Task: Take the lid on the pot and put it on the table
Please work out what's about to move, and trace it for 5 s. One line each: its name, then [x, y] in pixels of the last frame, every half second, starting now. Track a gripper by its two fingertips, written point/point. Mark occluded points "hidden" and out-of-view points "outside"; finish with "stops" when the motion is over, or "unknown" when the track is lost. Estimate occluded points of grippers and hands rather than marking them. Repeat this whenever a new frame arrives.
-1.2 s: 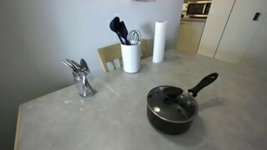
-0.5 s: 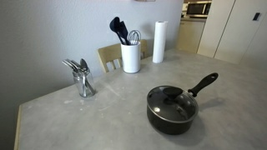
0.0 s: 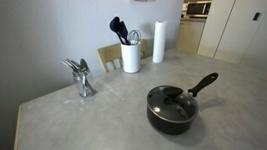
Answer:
gripper: outside [243, 4]/[258, 2] [229, 16]/[251, 14] [225, 16]/[248, 14] [212, 28]/[240, 28] [209, 33]/[238, 35] [198, 43]/[219, 49] [183, 58]/[200, 67] [180, 60]/[197, 70] [173, 81]/[188, 94] [166, 87]/[179, 100]

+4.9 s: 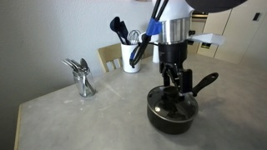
glass lid with black knob: [172, 103] [174, 101] [177, 98] [184, 78] [198, 62] [220, 56] [227, 61] [219, 76] [214, 84] [213, 86] [213, 86]
gripper: [167, 86]/[180, 100] [169, 89]/[175, 96] [174, 86]/[180, 92] [180, 66]/[188, 70] [193, 50]/[201, 53] [216, 46]/[223, 48] [226, 53]/[232, 56] [218, 70]/[222, 74] [214, 77]/[218, 80] [210, 73]/[217, 80] [209, 61]/[220, 69]

